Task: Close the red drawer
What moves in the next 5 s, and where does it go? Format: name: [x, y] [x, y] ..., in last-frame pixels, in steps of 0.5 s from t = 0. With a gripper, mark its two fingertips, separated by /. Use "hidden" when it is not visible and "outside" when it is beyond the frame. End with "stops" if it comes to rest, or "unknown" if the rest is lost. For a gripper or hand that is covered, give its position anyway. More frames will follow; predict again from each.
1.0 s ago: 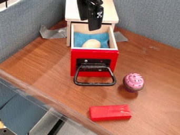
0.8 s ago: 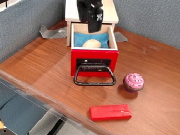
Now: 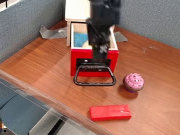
red drawer with black handle: [94, 53] [94, 53] [94, 53] [94, 53] [94, 52] [94, 50] [94, 48] [93, 45] [92, 42] [91, 40] [91, 38]
black robot gripper: [99, 58]/[92, 45] [114, 95]/[109, 77] [107, 107]/[103, 87] [94, 115]/[91, 95] [93, 114]/[89, 94] [93, 110]/[89, 90] [93, 105]/[88, 86] [92, 99]/[87, 81] [91, 93]/[86, 76] [91, 87]/[85, 71] [90, 80]/[84, 65]

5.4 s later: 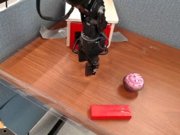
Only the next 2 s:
black robot gripper: [90, 75]/[83, 61] [89, 74]/[81, 60] [87, 72]/[79, 58] [94, 75]/[85, 61] [98, 77]/[88, 63]

